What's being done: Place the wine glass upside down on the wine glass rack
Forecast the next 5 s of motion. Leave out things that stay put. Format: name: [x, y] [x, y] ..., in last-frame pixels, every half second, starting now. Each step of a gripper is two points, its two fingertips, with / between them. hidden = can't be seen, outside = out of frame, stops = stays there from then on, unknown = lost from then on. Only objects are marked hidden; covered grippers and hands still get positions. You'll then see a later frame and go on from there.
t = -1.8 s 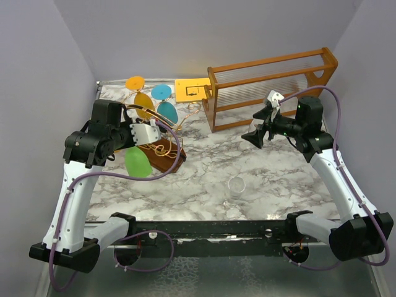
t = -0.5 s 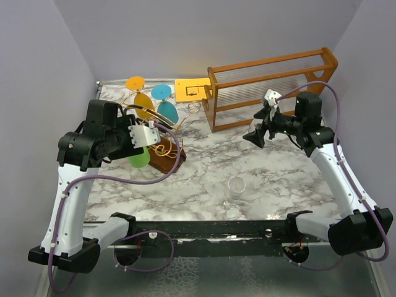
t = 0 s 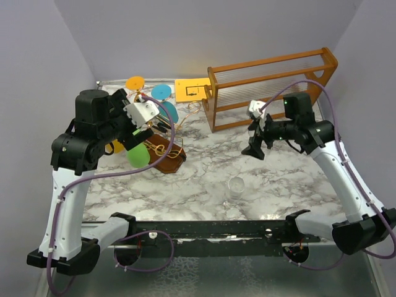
clear wine glass: [236, 191] [236, 191] [236, 191] [229, 181] [233, 157] [238, 118] [230, 94] [226, 90] [226, 89] [221, 92] [205, 81]
robot's left gripper: [125, 107]/[142, 132] [127, 104]/[144, 127] [124, 102]/[141, 125] [126, 100]/[144, 122] [140, 80]/[162, 101] [164, 71]/[180, 83] [185, 82]/[196, 87] [198, 94]/[203, 96] [200, 94]/[201, 95] [195, 92]/[196, 92] [176, 79]/[178, 80]
robot's right gripper: [241, 152]/[248, 129] [236, 185]/[235, 166] [234, 183]/[233, 177] [231, 174]/[231, 172] [246, 143]/[247, 140] [257, 104]/[259, 101] [247, 84]/[249, 82] [245, 79]/[247, 77] [244, 80]/[246, 78] [239, 91]/[247, 80] [244, 101]/[262, 79]

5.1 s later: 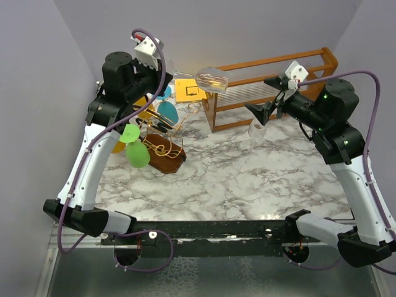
clear wine glass: [201, 79] [177, 67] [180, 74] [191, 95] [191, 116] [192, 125] [192, 130] [194, 130] [197, 130] [199, 127] [201, 125]
robot's left gripper: [171, 75]/[172, 75] [136, 60]/[137, 61] [150, 61]/[152, 62] [169, 75]/[170, 76] [175, 91]/[176, 92] [180, 102]/[181, 104] [183, 108]/[183, 109] [185, 108]/[185, 109] [189, 106]/[189, 107] [193, 103]/[193, 104] [191, 100]/[191, 101]
robot's right gripper: [245, 103]/[263, 80] [238, 136]/[250, 113] [236, 142]/[245, 118] [235, 144]/[245, 120] stops

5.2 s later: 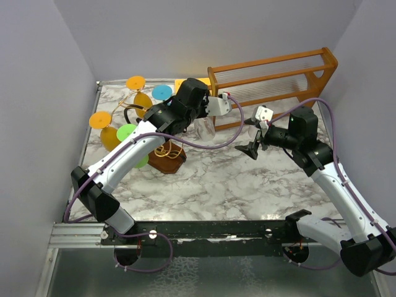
robot's left gripper: [190, 100]/[190, 101] [188, 103]/[188, 104] [184, 105]/[185, 106] [191, 103]/[191, 105] [191, 99]/[192, 100] [187, 99]/[187, 101] [188, 107]/[188, 108] [188, 107]/[188, 110] [189, 108]/[190, 111] [190, 109]/[191, 112] [191, 110]/[192, 114]

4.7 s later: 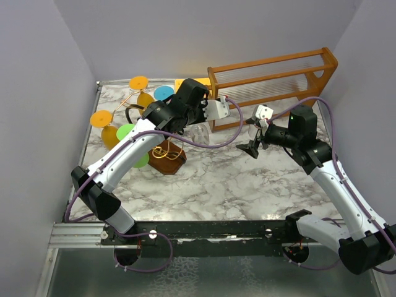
clear wine glass: [257, 132] [257, 132] [257, 132] [257, 132] [257, 132] [257, 132] [256, 132] [252, 137] [250, 129] [242, 112] [236, 97]
robot's left gripper: [191, 110]/[191, 113] [190, 109]/[192, 114] [186, 107]/[187, 114] [174, 97]/[184, 123] [171, 98]/[183, 124] [171, 98]/[183, 124] [171, 98]/[183, 124] [169, 97]/[183, 122] [162, 85]/[183, 105] [181, 92]/[195, 101] [196, 101]/[205, 104]
robot's right gripper: [237, 145]/[246, 121] [237, 145]/[246, 121] [239, 141]/[250, 119] [252, 123]/[269, 107] [260, 119]/[273, 110] [260, 124]/[266, 120] [260, 121]/[263, 120] [258, 124]/[259, 123] [257, 122]/[258, 121] [258, 99]/[260, 97] [256, 84]/[257, 82]

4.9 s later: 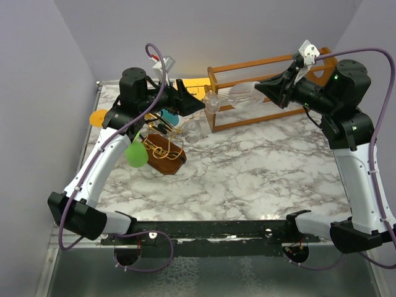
clear wine glass: [236, 97] [235, 96] [233, 97] [228, 99] [220, 101] [210, 115] [195, 144] [171, 166] [154, 176] [153, 166] [157, 160]
robot's left gripper: [194, 101]/[205, 104] [203, 104]/[208, 105] [208, 106]/[209, 106] [206, 104]/[206, 104] [196, 102]/[197, 102] [178, 94]/[178, 94] [175, 121]/[175, 122] [157, 139]/[157, 140] [139, 144]/[139, 145] [136, 139]/[136, 140] [146, 130]/[146, 131]
robot's right gripper: [256, 84]/[257, 83] [255, 82]/[257, 81] [253, 84]/[254, 83] [249, 91]/[251, 87] [248, 97]/[260, 79] [260, 95]/[281, 72] [247, 117]/[262, 95] [239, 144]/[246, 121] stops

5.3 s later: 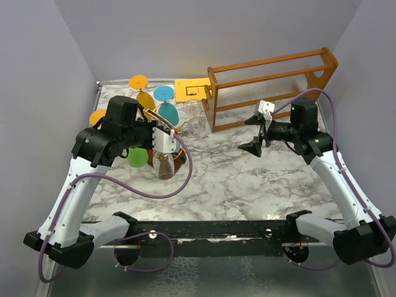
clear wine glass: [163, 160] [169, 163] [166, 168] [162, 173] [158, 172] [160, 174] [161, 172] [159, 168] [161, 163] stops
robot's left gripper: [154, 130]/[154, 131] [162, 132]/[162, 133] [159, 137]/[159, 138] [156, 140]/[156, 141] [151, 140]/[151, 141] [153, 142]/[153, 144] [155, 145]/[154, 150] [154, 145]/[152, 155] [156, 145]/[152, 161] [147, 127]/[155, 156] [94, 99]/[126, 107]
robot's right gripper: [238, 146]/[245, 123] [238, 146]/[244, 123] [238, 146]/[244, 123] [238, 146]/[244, 123] [238, 146]/[244, 123] [238, 146]/[244, 123] [237, 146]/[244, 123] [237, 146]/[244, 123] [239, 142]/[247, 119] [247, 137]/[261, 118] [261, 121]/[284, 109]

